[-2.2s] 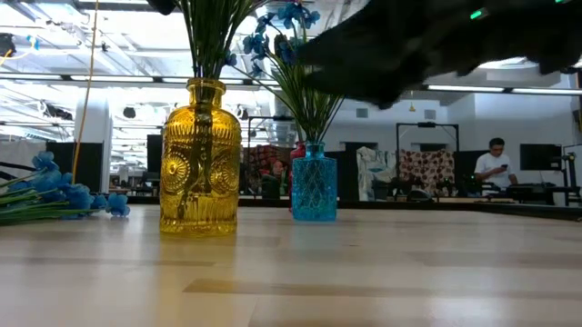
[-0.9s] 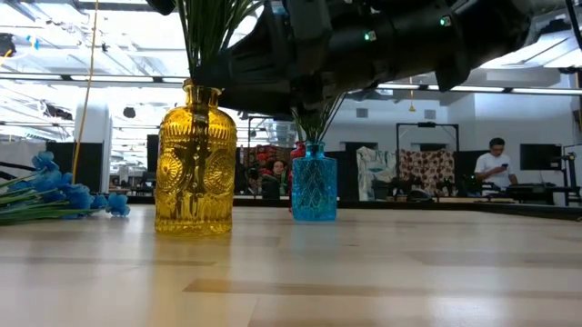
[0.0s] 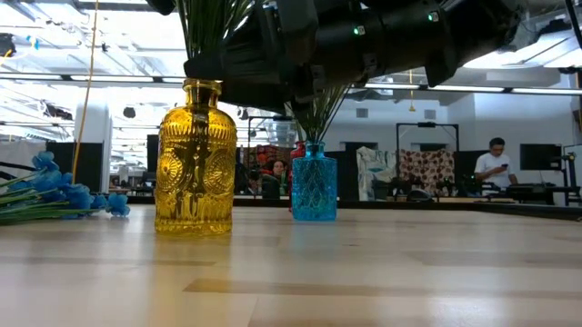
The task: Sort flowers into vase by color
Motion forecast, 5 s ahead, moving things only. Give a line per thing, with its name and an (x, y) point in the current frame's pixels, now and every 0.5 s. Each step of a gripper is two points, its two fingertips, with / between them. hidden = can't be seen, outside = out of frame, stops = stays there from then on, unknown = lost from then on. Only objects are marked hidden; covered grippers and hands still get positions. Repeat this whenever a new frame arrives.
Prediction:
yellow glass vase: (195, 161) (195, 161) (195, 161) (195, 161) (194, 161) (194, 161) (194, 161) (194, 161) (197, 161) (198, 162) (212, 162)
robot's right gripper: (190, 73)/(211, 95) (189, 80)/(211, 101) (193, 94)/(214, 112) (191, 92)/(211, 111) (194, 96)/(206, 108) (194, 96)/(205, 107) (174, 62)/(195, 89) (177, 84)/(199, 106) (182, 90)/(195, 103) (183, 92)/(196, 106) (186, 97)/(199, 111)

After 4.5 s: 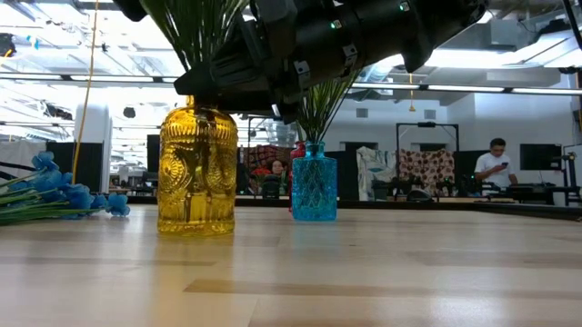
yellow glass vase: (198, 162) (212, 162) (226, 162) (236, 162) stops
purple flower bunch: (198, 46) (208, 46) (218, 46) (227, 46) (234, 46) stops
robot's right gripper: (183, 92)/(196, 106) (186, 97)/(199, 111) (193, 101)/(206, 115) (226, 95)/(235, 109) (233, 105)/(243, 117) stops

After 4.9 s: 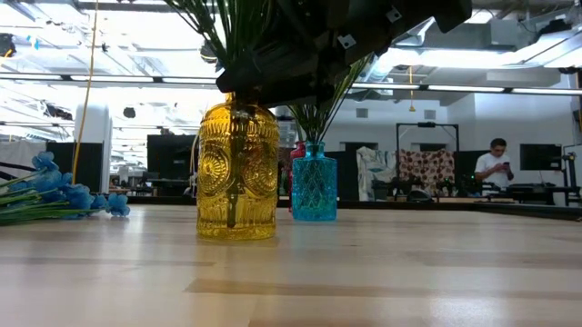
yellow glass vase: (238, 163) (239, 163) (239, 163) (239, 163) (266, 163) (284, 163) (290, 163) (309, 164) (330, 164) (339, 164) (339, 164)
purple flower bunch: (236, 46) (236, 46) (236, 46) (236, 46) (263, 46) (281, 46) (286, 46) (304, 46) (325, 46) (333, 46) (333, 46)
robot's left gripper: outside outside outside outside (3, 2)/outside outside outside outside outside (5, 32)/outside outside
robot's right gripper: (231, 106)/(241, 119) (230, 104)/(240, 118) (230, 106)/(241, 119) (232, 108)/(242, 121) (267, 110)/(273, 121) (292, 120)/(296, 131) (290, 111)/(295, 127) (341, 93)/(337, 111) (372, 93)/(362, 109) (429, 84)/(413, 99) (476, 80)/(448, 93)

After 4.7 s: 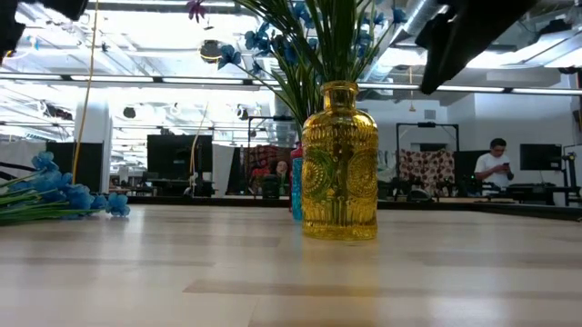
blue flower bunch: (41, 195) (41, 195) (41, 195) (41, 195) (68, 200) (94, 175) (121, 107) (148, 39) (146, 51) (171, 35) (189, 29)
robot's left gripper: outside outside outside outside outside outside (88, 112)/(89, 112) (136, 56)/(137, 55) (135, 81)/(135, 80) (169, 69)/(169, 68) (205, 49)/(205, 48)
robot's right gripper: (447, 78)/(427, 93) (495, 89)/(466, 97) (495, 94)/(478, 104) (496, 141)/(480, 148) (496, 145)/(480, 152) (495, 142)/(478, 151) (494, 142)/(478, 150) (495, 142)/(478, 150) (457, 133)/(452, 140) (408, 121)/(409, 126) (363, 144)/(371, 145)

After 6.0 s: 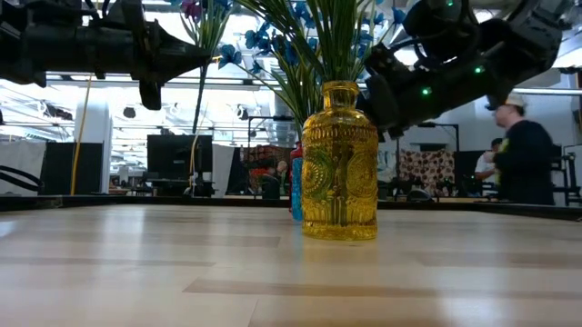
blue flower bunch: (207, 37) (207, 37) (207, 33) (209, 20) (225, 10) (261, 13) (285, 20) (294, 25) (309, 33) (318, 36) (318, 36)
robot's left gripper: (210, 57)/(210, 56) (210, 57)/(210, 56) (210, 51)/(210, 51) (216, 31)/(216, 30) (224, 23)/(224, 23) (264, 22)/(264, 21) (289, 24)/(289, 24) (291, 32)/(291, 31) (308, 43)/(308, 43) (315, 53)/(315, 53) (313, 41)/(313, 40)
robot's right gripper: (324, 138)/(332, 141) (311, 150)/(319, 154) (304, 156)/(311, 159) stops

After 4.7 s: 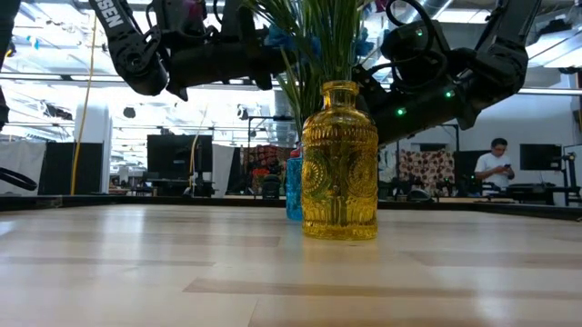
blue flower bunch: (318, 36) (318, 36) (318, 34) (316, 33) (313, 32) (309, 31) (298, 18) (277, 3) (251, 3) (295, 15) (320, 23)
robot's left gripper: (314, 47)/(314, 47) (314, 44)/(314, 44) (313, 42)/(313, 42) (311, 31)/(311, 31) (310, 31)/(310, 31) (310, 39)/(310, 39) (303, 23)/(303, 23) outside outside (289, 32)/(289, 32) (312, 28)/(312, 28)

